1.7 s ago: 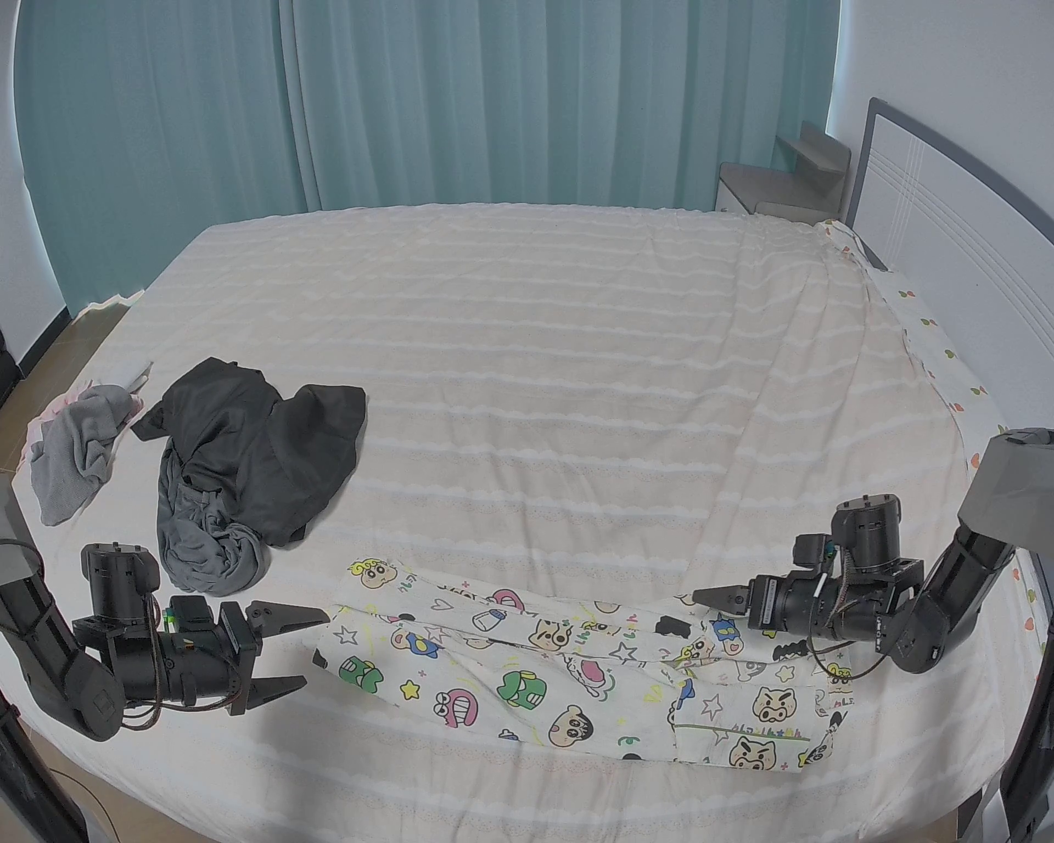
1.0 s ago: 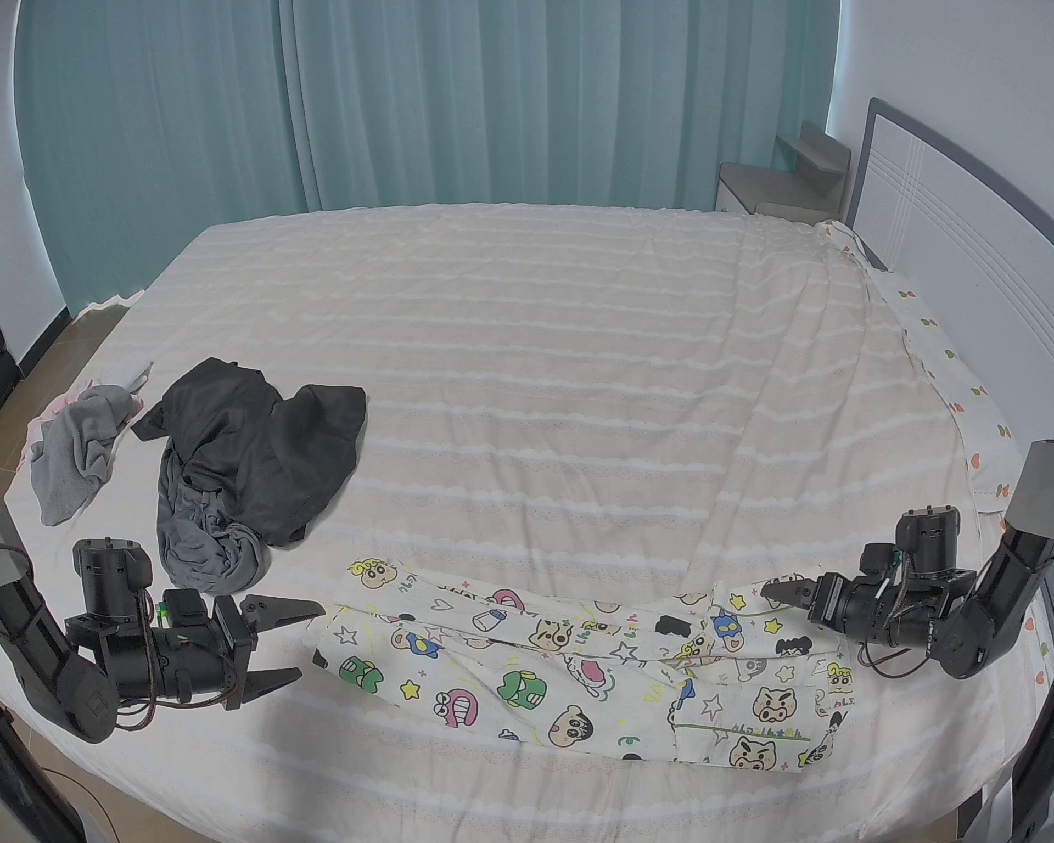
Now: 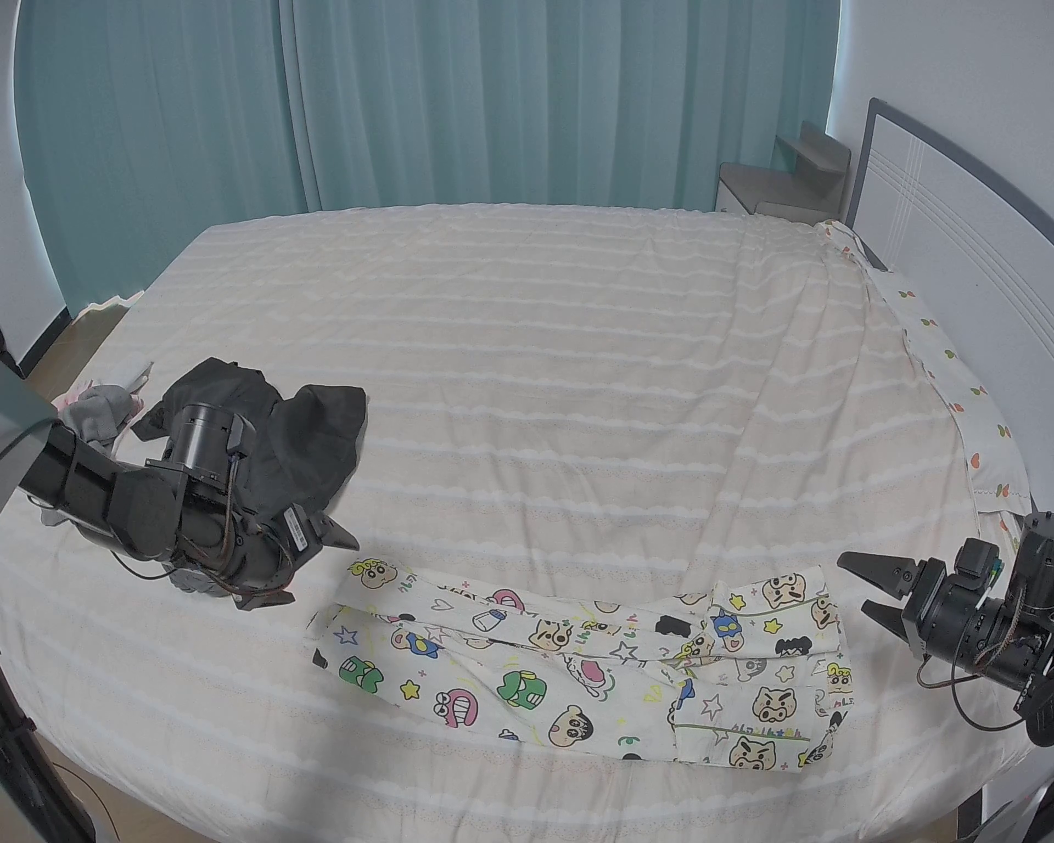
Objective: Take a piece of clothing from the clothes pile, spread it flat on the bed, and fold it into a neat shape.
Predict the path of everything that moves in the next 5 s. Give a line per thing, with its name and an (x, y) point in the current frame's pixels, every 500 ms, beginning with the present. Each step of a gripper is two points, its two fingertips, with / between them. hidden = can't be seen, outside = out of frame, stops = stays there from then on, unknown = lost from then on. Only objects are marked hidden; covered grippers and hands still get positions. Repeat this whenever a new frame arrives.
white cartoon-print shirt: (596, 667) (595, 637) (591, 601) (590, 597) stops
robot's left gripper: (291, 594)/(351, 544) (324, 627)/(392, 587) (310, 594)/(375, 559) (279, 546)/(338, 538) (303, 555)/(355, 551) (320, 564)/(371, 561) (334, 565)/(385, 564) (357, 575)/(367, 575) (345, 589)/(348, 588) (321, 598)/(323, 598) (309, 607)/(311, 606)
robot's right gripper: (844, 551)/(866, 596) (830, 578)/(854, 618) (821, 596)/(848, 630) (812, 610)/(844, 637) (809, 620)/(842, 647) (805, 624)/(838, 650) (802, 628)/(835, 653) stops

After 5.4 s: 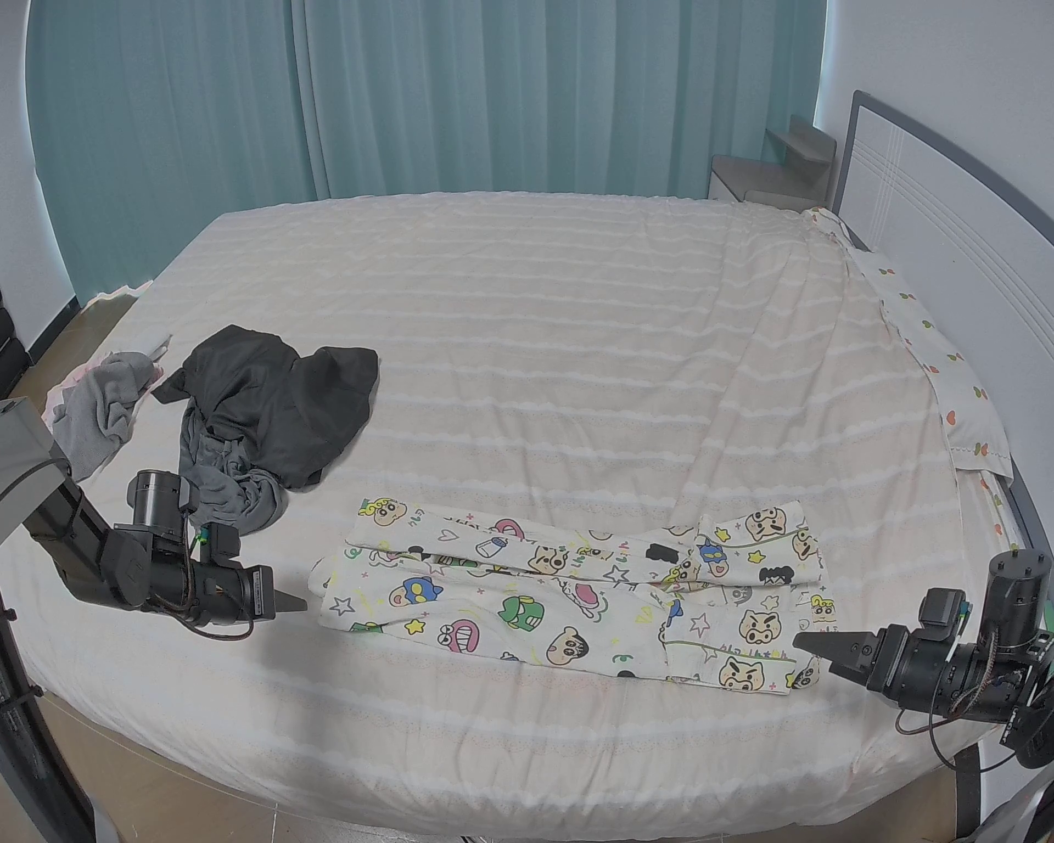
robot's left gripper: (298, 602)/(300, 601) (288, 567)/(290, 566) (316, 521)/(318, 520) (325, 519)/(364, 492) (334, 526)/(377, 497) (360, 517)/(362, 515) (354, 504)/(356, 503) (322, 519)/(346, 498) (309, 540)/(353, 524) (339, 548)/(387, 536) (367, 551)/(388, 543)
robot's right gripper: (799, 631)/(833, 657) (798, 633)/(833, 658) (796, 635)/(831, 659) (789, 642)/(825, 666) (789, 643)/(825, 667) (787, 645)/(824, 668) stops

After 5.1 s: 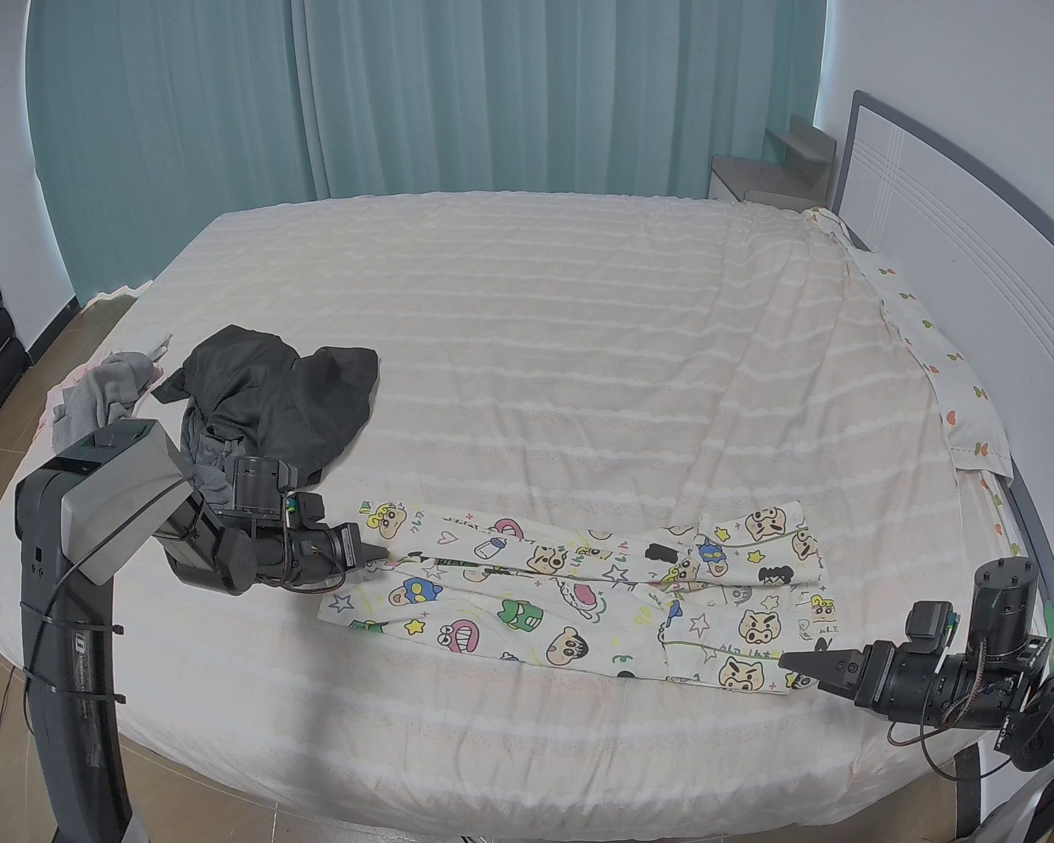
white cartoon-print shirt: (583, 596) (576, 594) (547, 589) (484, 586) (451, 583) (514, 578) (567, 575) (580, 578) (583, 596) stops
robot's left gripper: (375, 550)/(381, 548) (358, 544)/(361, 542) (317, 530)/(320, 528) (252, 521)/(254, 519) (219, 495)/(221, 492) (378, 466)/(382, 464) (593, 436)/(598, 433) (628, 429)/(635, 426) (592, 448)/(668, 404) (480, 460)/(548, 413) (333, 556)/(382, 504)
robot's right gripper: (784, 652)/(821, 674) (785, 651)/(822, 673) (785, 650)/(822, 673) (786, 649)/(823, 672) (787, 647)/(824, 670) (787, 647)/(823, 670) (785, 648)/(822, 671) (786, 648)/(822, 670) (786, 648)/(822, 670) (785, 637)/(822, 660) (716, 578)/(763, 604)

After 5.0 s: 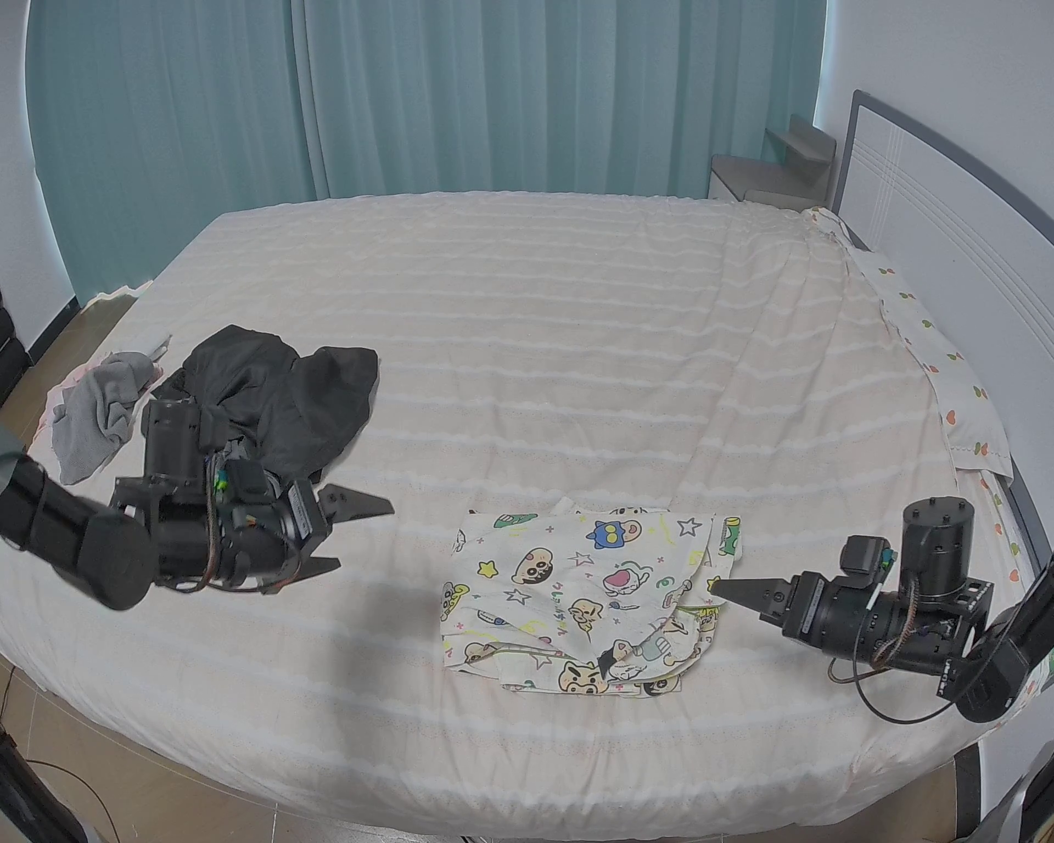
robot's left gripper: (333, 556)/(382, 504) (295, 673)/(321, 619) (292, 692)/(316, 638) (293, 695)/(318, 642) (293, 697)/(318, 644) stops
robot's right gripper: (716, 578)/(763, 604) (591, 601)/(659, 618) (577, 633)/(647, 647) (582, 618)/(635, 630) (642, 634)/(645, 634) (709, 634)/(711, 634) (700, 656)/(726, 660) (716, 530)/(769, 554) (669, 506)/(722, 529) stops

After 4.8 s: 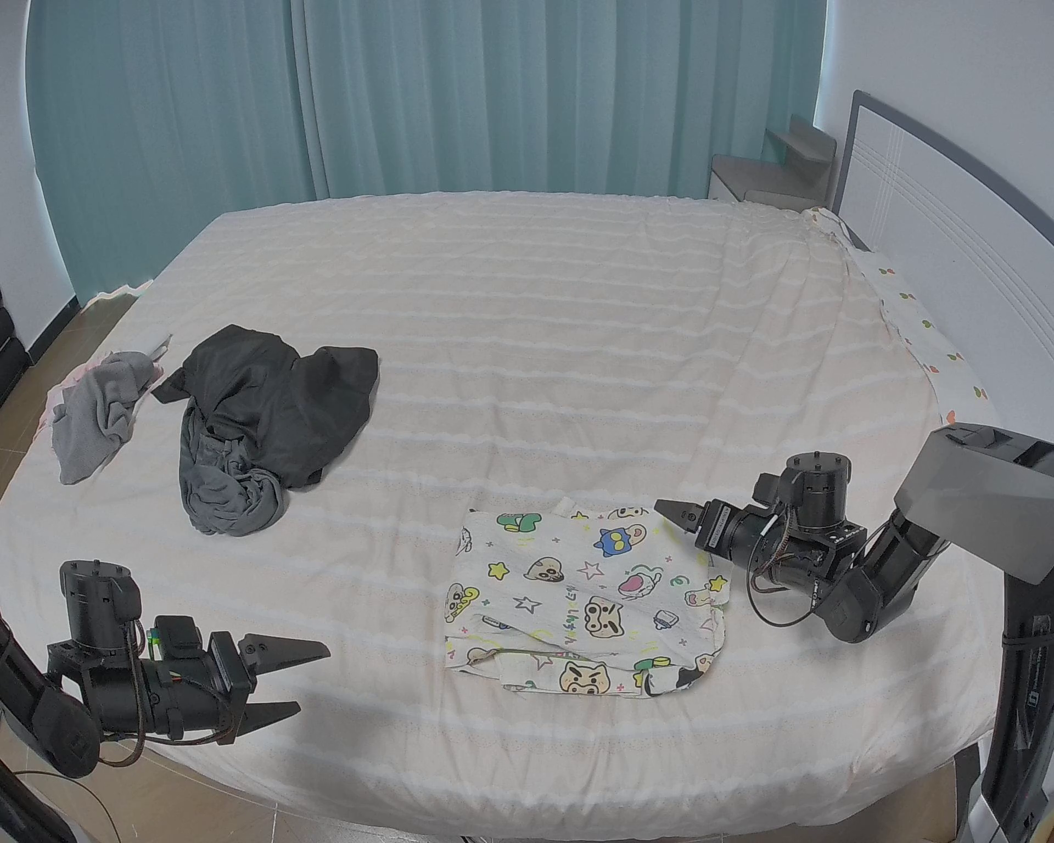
robot's right gripper: (658, 497)/(711, 519) (658, 504)/(710, 526) (657, 513)/(690, 526) (694, 499)/(696, 500) (696, 487)/(702, 490) (691, 500)/(742, 525) (683, 577)/(735, 588) (643, 636)/(700, 637) (645, 649)/(701, 650) (664, 640)/(719, 646) (671, 646)/(690, 648)

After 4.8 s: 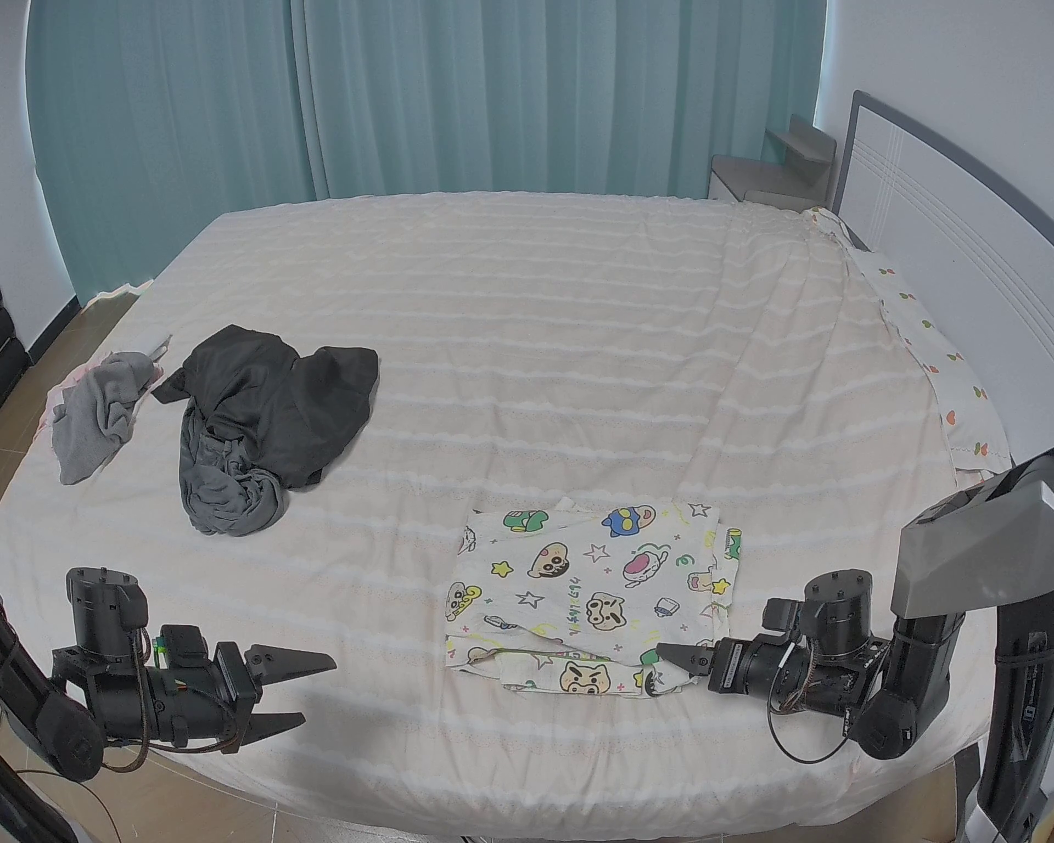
robot's left gripper: (301, 715)/(327, 662) (301, 715)/(327, 662) (301, 715)/(327, 662) (301, 715)/(327, 662) (306, 691)/(336, 639) (399, 610)/(448, 569) (448, 590)/(499, 555) (484, 590)/(536, 557) (509, 586)/(513, 584) (502, 578)/(506, 576) (497, 567)/(501, 564)
robot's right gripper: (660, 639)/(713, 645) (685, 651)/(689, 652) (708, 650)/(711, 651) (715, 662)/(718, 663) (695, 671)/(743, 673) (714, 623)/(762, 632) (703, 578)/(749, 598) (663, 577)/(710, 597) (667, 588)/(670, 590) (658, 586)/(661, 587) (656, 586)/(659, 587)

